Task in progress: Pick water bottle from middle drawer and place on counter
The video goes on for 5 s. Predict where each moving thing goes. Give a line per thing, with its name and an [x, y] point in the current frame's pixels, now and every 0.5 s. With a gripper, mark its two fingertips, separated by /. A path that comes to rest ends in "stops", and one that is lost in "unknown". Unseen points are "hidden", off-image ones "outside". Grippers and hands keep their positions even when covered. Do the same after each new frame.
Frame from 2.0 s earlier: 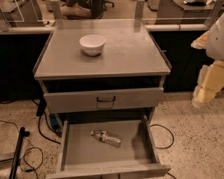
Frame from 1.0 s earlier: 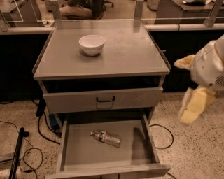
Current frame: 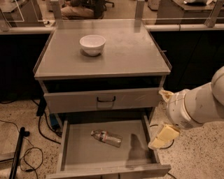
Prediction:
robot gripper with yellow fingers: [151, 147]/[159, 92] [146, 148]/[155, 96] [141, 148]/[150, 100] [136, 149]/[145, 105] [132, 150]/[141, 110] [130, 150]/[139, 112] [129, 150]/[138, 113] [123, 146]/[135, 112] [119, 146]/[132, 114] [117, 151]/[129, 120] [115, 152]/[126, 122]

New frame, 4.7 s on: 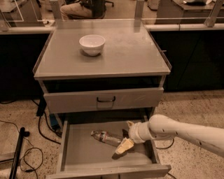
robot gripper with yellow fingers: [117, 153]/[127, 122] [114, 152]/[125, 122] [111, 151]/[123, 123] [109, 149]/[121, 122] [106, 150]/[119, 124] [106, 151]/[118, 125] [106, 148]/[116, 128] [107, 143]/[113, 132] [108, 142]/[111, 133] [109, 143]/[112, 133] [113, 143]/[116, 133]

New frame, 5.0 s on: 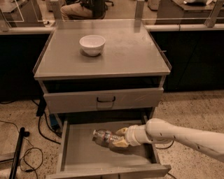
clear plastic water bottle: [110, 137] [114, 129] [119, 121] [125, 106] [127, 99] [127, 90] [131, 75] [132, 65] [127, 61] [122, 56] [124, 53]
robot gripper with yellow fingers: [113, 143]/[116, 133] [118, 135]/[122, 124] [124, 128]/[127, 116] [130, 113]/[133, 100] [132, 106]/[135, 93] [133, 97]/[136, 84] [137, 82]/[140, 68] [137, 71]/[141, 57] [133, 67]/[137, 54] [129, 62]/[133, 49] [130, 59]/[134, 46]

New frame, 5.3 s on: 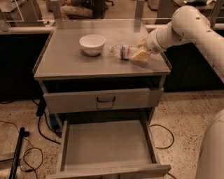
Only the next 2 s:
robot gripper with yellow fingers: [132, 58]/[137, 45] [134, 58]/[138, 45] [134, 58]/[139, 45] [134, 63]/[142, 39] [135, 69]/[146, 33]

